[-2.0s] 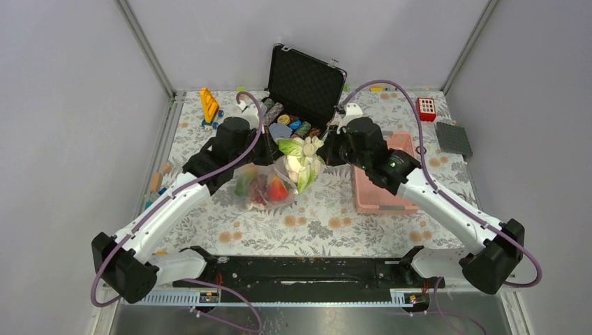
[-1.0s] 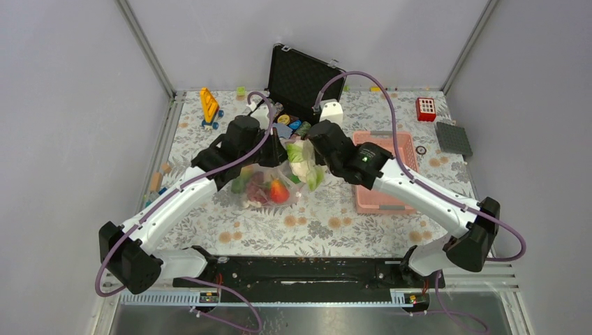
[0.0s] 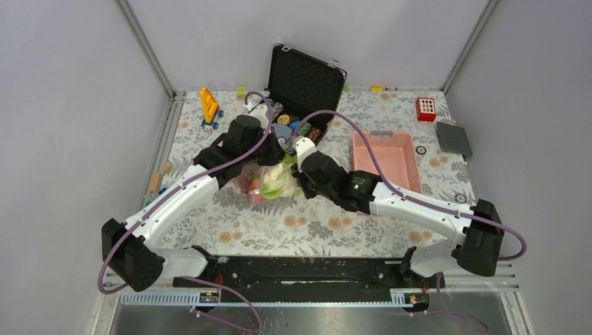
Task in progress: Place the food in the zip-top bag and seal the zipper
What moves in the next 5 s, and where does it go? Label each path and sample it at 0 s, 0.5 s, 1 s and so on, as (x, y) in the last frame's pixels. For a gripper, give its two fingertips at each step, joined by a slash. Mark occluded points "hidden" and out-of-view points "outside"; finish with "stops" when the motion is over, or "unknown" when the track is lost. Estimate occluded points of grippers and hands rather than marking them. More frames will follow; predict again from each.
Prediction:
clear zip-top bag with toy food: (267, 177) (268, 172) (271, 163) (276, 158) (283, 157) (291, 157) (292, 157) (287, 156) (287, 158) (278, 174) (259, 189)
toy cauliflower: (279, 178) (276, 173) (278, 168) (281, 165) (293, 158) (306, 148) (314, 146) (338, 133) (332, 136) (326, 149) (318, 167)
robot's left gripper: (286, 155)/(287, 155) (288, 154)/(288, 154) (290, 151)/(291, 151) (292, 148)/(293, 148) (295, 151)/(295, 151) (290, 161)/(291, 161) (289, 160)/(289, 161) (287, 164)/(288, 165) (293, 157)/(293, 157) (271, 160)/(272, 160) (253, 152)/(254, 151)
robot's right gripper: (297, 183)/(300, 180) (279, 188)/(297, 173) (280, 176)/(300, 165) (291, 166)/(291, 166) (303, 161)/(304, 161) (313, 154)/(314, 154) (322, 153)/(323, 152) (338, 145)/(338, 145) (333, 146)/(333, 146) (322, 169)/(322, 169) (321, 182)/(322, 181)

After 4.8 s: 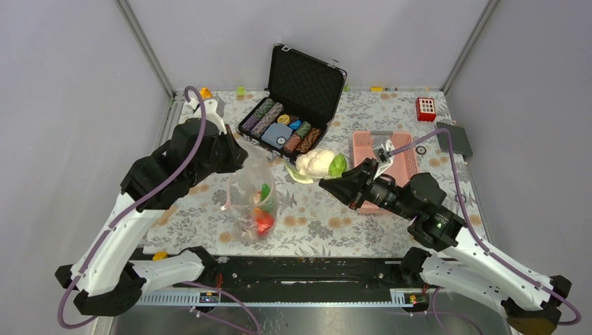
clear zip-top bag with toy food: (253, 192) (273, 181) (272, 180) (272, 179) (273, 178) (276, 178) (280, 174) (280, 174) (287, 175) (288, 179) (288, 180)
toy cauliflower: (317, 166) (320, 170) (292, 177) (296, 171) (301, 165) (302, 157) (307, 157) (309, 159) (332, 156) (369, 154) (372, 155)
robot's left gripper: (246, 153)/(247, 153) (286, 160)/(287, 160) (293, 159)/(293, 159) (288, 159)/(289, 160) (289, 160)/(292, 160) (274, 163)/(288, 164) (264, 158)/(279, 158) (279, 149)/(293, 152) (289, 154)/(302, 161) (304, 161)/(318, 167) (305, 156)/(319, 161)
robot's right gripper: (319, 181)/(320, 180) (320, 185)/(320, 184) (294, 189)/(294, 189) (299, 181)/(300, 181) (307, 174)/(307, 174) (303, 166)/(304, 166) (302, 162)/(302, 162) (305, 165)/(305, 165) (329, 159)/(330, 159) (359, 157)/(360, 158) (361, 159)/(362, 159)

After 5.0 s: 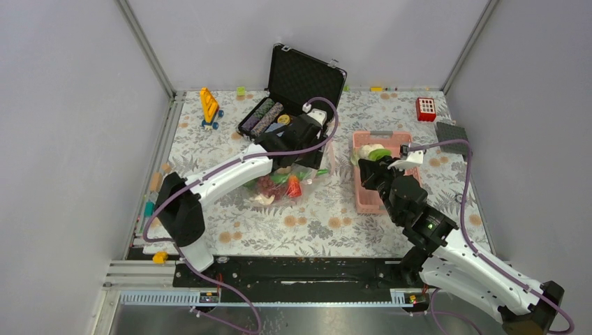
toy cauliflower: (372, 155) (372, 155) (372, 157) (343, 153) (331, 150) (316, 156) (300, 163) (294, 165) (292, 173) stops
robot's left gripper: (305, 156)/(319, 161) (313, 157)/(328, 162) (313, 156)/(321, 159) (306, 153)/(307, 154) (289, 164)/(290, 164) (278, 167)/(279, 167) (274, 168)/(275, 168) (279, 168)/(280, 168) stops
robot's right gripper: (361, 159)/(362, 159) (361, 160)/(362, 161) (362, 162)/(362, 162) (333, 161)/(334, 161) (324, 157)/(324, 157) (304, 167)/(304, 166) (296, 167)/(296, 167) (286, 171)/(286, 171) (276, 179)/(293, 172) (290, 172)/(310, 158) (306, 174)/(318, 168)

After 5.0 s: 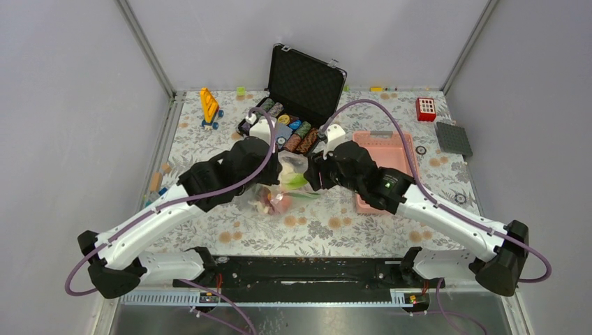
clear zip-top bag with toy food: (286, 185) (294, 190) (300, 195) (299, 194) (302, 192) (320, 191) (339, 180) (342, 179) (341, 180) stops
toy cauliflower: (291, 177) (298, 182) (304, 189) (304, 187) (308, 186) (325, 184) (340, 174) stops
robot's left gripper: (280, 167)/(281, 167) (288, 172)/(289, 172) (294, 169)/(295, 170) (296, 166)/(297, 166) (298, 164)/(299, 165) (297, 166)/(315, 186) (300, 185)/(314, 208) (313, 182)/(325, 202) (322, 184)/(331, 201) (330, 195)/(330, 196) (317, 189)/(317, 189)
robot's right gripper: (305, 174)/(318, 167) (316, 159)/(316, 159) (319, 173)/(340, 162) (328, 183)/(352, 172) (324, 183)/(333, 179) (342, 163)/(342, 163) (350, 146)/(350, 146) (350, 147)/(350, 147) (354, 147)/(354, 147) (356, 148)/(356, 148) (356, 147)/(363, 146)

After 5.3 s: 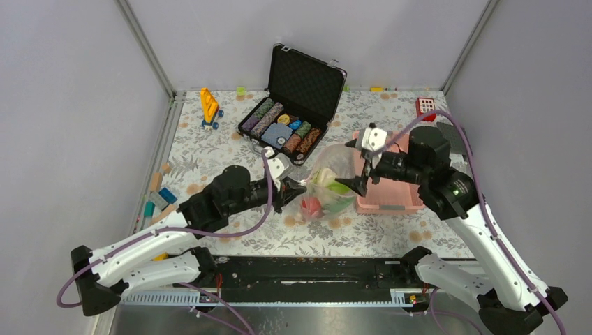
clear zip-top bag with toy food: (327, 188) (318, 196) (320, 204) (319, 205) (318, 205) (314, 205) (305, 198) (298, 191) (297, 186) (294, 197) (289, 203)
toy cauliflower: (328, 182) (321, 191) (322, 196) (322, 198) (322, 199) (317, 198) (309, 193) (302, 184) (301, 179) (300, 192) (296, 200)
robot's left gripper: (306, 188)/(307, 188) (304, 186)/(305, 187) (307, 191)/(308, 192) (306, 189)/(306, 190) (301, 187)/(301, 188) (289, 187)/(290, 187) (275, 176)/(276, 177) (258, 168)/(259, 168) (253, 165)/(254, 165) (246, 171)/(247, 171) (248, 172)/(249, 172)
robot's right gripper: (335, 178)/(345, 145) (313, 205)/(304, 176) (306, 198)/(299, 177) (301, 188)/(300, 185) (303, 184)/(302, 181) (308, 181)/(308, 178) (317, 171)/(317, 168) (332, 158)/(333, 156) (342, 153)/(343, 151) (341, 164)/(341, 161) (336, 176)/(337, 174)

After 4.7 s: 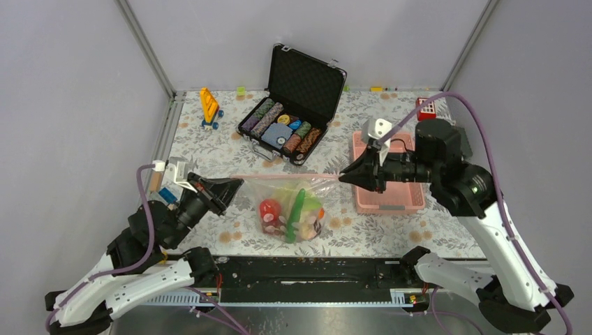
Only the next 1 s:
clear zip-top bag with toy food: (290, 208) (289, 198) (293, 185)
toy cauliflower: (297, 204) (295, 195) (299, 185)
robot's left gripper: (241, 177)/(242, 177) (253, 164)/(254, 164) (250, 154)/(277, 149)
robot's right gripper: (340, 176)/(340, 174) (334, 167)/(336, 167) (343, 149)/(367, 151)

